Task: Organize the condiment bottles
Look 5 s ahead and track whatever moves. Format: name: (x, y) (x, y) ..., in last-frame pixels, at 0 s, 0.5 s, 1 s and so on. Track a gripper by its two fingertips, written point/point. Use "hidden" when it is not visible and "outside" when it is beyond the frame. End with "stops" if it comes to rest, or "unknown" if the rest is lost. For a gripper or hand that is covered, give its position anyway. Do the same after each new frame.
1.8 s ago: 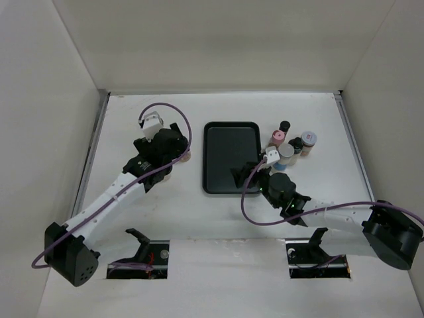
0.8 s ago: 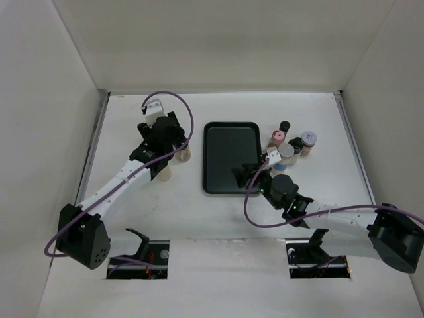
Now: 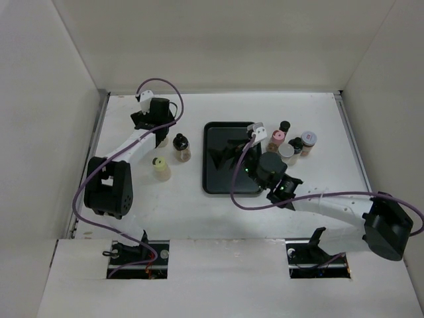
grinder with clear dark cap: (160, 131) (160, 131) (181, 129) (203, 127) (217, 126) (216, 127) stops
tall blue-label bottle: (284, 158) (284, 158) (284, 158) (284, 158) (284, 158) (284, 158) (284, 158) (284, 158) (284, 158) (282, 158) (262, 135)
robot's left gripper: (146, 129)/(165, 120) (149, 124)/(162, 118) (164, 96)/(179, 91) (208, 109)/(223, 107) (209, 116)/(224, 115) (206, 117)/(222, 116) (197, 116)/(218, 114) (195, 160)/(201, 159) (193, 164)/(207, 164) stops
robot's right gripper: (208, 148)/(227, 140) (209, 160)/(227, 153) (226, 149)/(244, 146) (240, 142)/(258, 143) (240, 142)/(258, 143) (240, 142)/(258, 143) (247, 142)/(250, 143) (249, 139)/(266, 140) (272, 149)/(294, 154) (276, 150)/(291, 153) (262, 132)/(278, 133)

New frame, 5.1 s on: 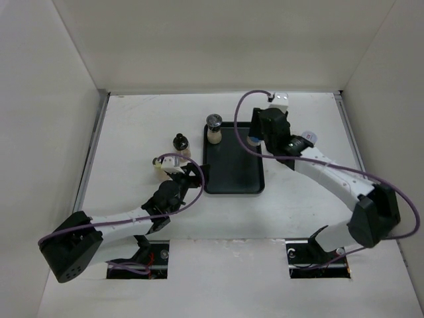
tall blue-label bottle: (257, 130) (250, 127) (249, 123) stops
black-capped white shaker: hidden (292, 152) (292, 152) (292, 152) (292, 152) (292, 153) (281, 150) (257, 144) (233, 139) stops
robot's left gripper: (192, 164)/(208, 164) (192, 164)/(208, 164) (192, 165)/(208, 164) (192, 165)/(208, 165) (192, 165)/(208, 165) (192, 166)/(208, 165) (191, 165)/(207, 164) (190, 165)/(206, 164) (189, 165)/(206, 164) (189, 161)/(206, 159) (179, 139)/(197, 133)
robot's right gripper: (253, 124)/(269, 125) (245, 121)/(259, 121) (242, 117)/(261, 117) (266, 113)/(289, 117) (287, 136)/(305, 142) (289, 141)/(303, 146) (270, 138)/(286, 141) (229, 132)/(243, 131) (226, 130)/(239, 129) (234, 125)/(253, 125) (249, 155)/(265, 156)

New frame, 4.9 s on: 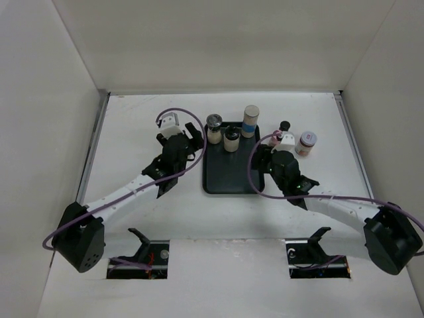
black-capped brown shaker: hidden (182, 148) (182, 148) hidden hidden hidden hidden hidden (216, 150) stops
robot's left gripper: (181, 138)/(199, 132) (173, 142)/(191, 136) (174, 145)/(188, 141) (191, 138)/(207, 136) (209, 147)/(224, 148) (209, 146)/(226, 147) (200, 139)/(224, 139) (182, 157)/(205, 155) (185, 159)/(206, 157) stops
robot's right gripper: (251, 154)/(263, 155) (248, 150)/(265, 152) (247, 152)/(264, 153) (247, 153)/(264, 154) (249, 152)/(266, 154) (248, 151)/(267, 154) (261, 151)/(263, 151) (278, 108)/(298, 116) (290, 126)/(311, 134) (271, 135)/(289, 138) (268, 129)/(280, 131)

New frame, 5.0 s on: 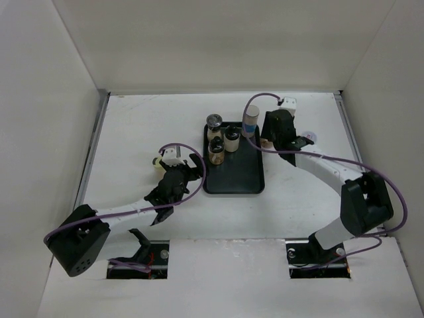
pink-capped bottle: (270, 136) (256, 145) (249, 149) stops
white-lidded jar: (306, 143) (306, 143) (306, 143) (306, 143) (304, 148) (269, 165) (239, 165) (233, 162) stops
yellow-capped bottle: (161, 169) (161, 169) (161, 169) (161, 169) (161, 169) (161, 169) (161, 169) hidden hidden (161, 169) (180, 168)
robot's left gripper: (186, 160)/(207, 157) (185, 159)/(206, 156) (186, 160)/(207, 157) (186, 160)/(207, 157) (186, 160)/(207, 157) (184, 158)/(204, 155) (183, 157)/(203, 153) (182, 157)/(202, 153) (170, 154)/(191, 147) (147, 162)/(165, 152) (156, 163)/(167, 158)
robot's right gripper: (266, 128)/(278, 130) (244, 142)/(256, 142) (243, 141)/(263, 141) (303, 129)/(323, 138) (301, 138)/(315, 144) (265, 160)/(281, 162) (225, 160)/(240, 157) (221, 157)/(241, 153) (256, 148)/(256, 148) (251, 155)/(267, 156) (251, 154)/(267, 156)

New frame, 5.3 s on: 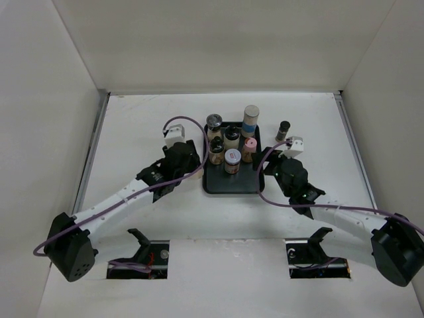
yellow-capped bottle: (193, 167) (215, 174) stops
small dark spice bottle: (283, 131) (283, 131) (283, 131) (283, 131) (283, 131) (282, 132) (275, 140) (259, 162) (249, 176) stops
robot's left gripper: (185, 159)/(197, 157) (210, 164)/(222, 165) (210, 164)/(222, 166) (205, 166)/(226, 169) (190, 156)/(214, 155) (160, 170)/(180, 161) (163, 171)/(183, 162) (163, 170)/(183, 161) (164, 171)/(184, 162) (164, 169)/(184, 159) (160, 168)/(180, 157)
robot's right gripper: (252, 153)/(268, 155) (255, 153)/(271, 155) (255, 152)/(272, 155) (256, 151)/(274, 154) (276, 134)/(291, 140) (278, 122)/(297, 129) (282, 126)/(291, 130) (251, 156)/(262, 157) (242, 167)/(258, 167) (275, 138)/(295, 145) (288, 151)/(303, 163)

